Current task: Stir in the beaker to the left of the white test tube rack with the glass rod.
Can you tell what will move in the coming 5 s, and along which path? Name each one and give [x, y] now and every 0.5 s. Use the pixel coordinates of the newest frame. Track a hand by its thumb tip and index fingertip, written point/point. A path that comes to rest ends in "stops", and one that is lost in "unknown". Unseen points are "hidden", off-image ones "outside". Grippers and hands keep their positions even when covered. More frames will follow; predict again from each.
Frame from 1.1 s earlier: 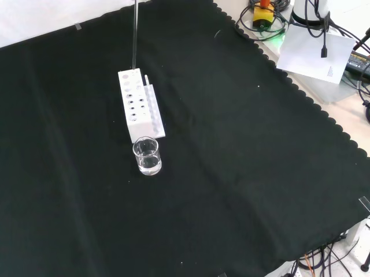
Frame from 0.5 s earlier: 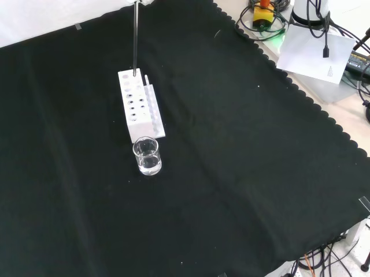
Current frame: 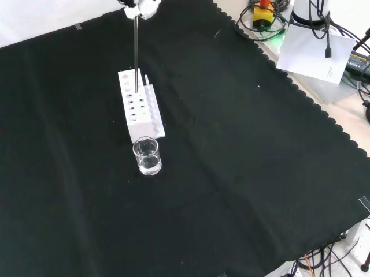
glass rod: [136, 36] [141, 47] [149, 66] [152, 84] [140, 93] [138, 97] [142, 107] [146, 116] [145, 117] [142, 116] [143, 119]
white robot hand: [143, 13]/[133, 13] [148, 22]/[138, 24] [155, 38]/[145, 41] [158, 55]/[149, 60] [145, 67]/[136, 72] [143, 73]/[134, 78] [147, 85]/[138, 91] [151, 97]/[143, 103] [149, 98]/[141, 104] [146, 97]/[138, 103] [147, 100]/[139, 106]

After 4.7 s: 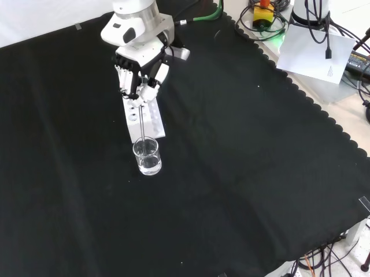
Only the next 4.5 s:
glass rod: [141, 115] [144, 121] [147, 127] [141, 122] [148, 118] [147, 123] [139, 120] [151, 117] [149, 123] [138, 114]
white robot hand: [145, 96]/[137, 102] [149, 102]/[140, 109] [152, 109]/[144, 116] [146, 103]/[138, 110] [153, 99]/[145, 105] [151, 104]/[144, 110] [143, 102]/[135, 108] [156, 99]/[147, 105] [153, 104]/[145, 111] [142, 95]/[134, 102]

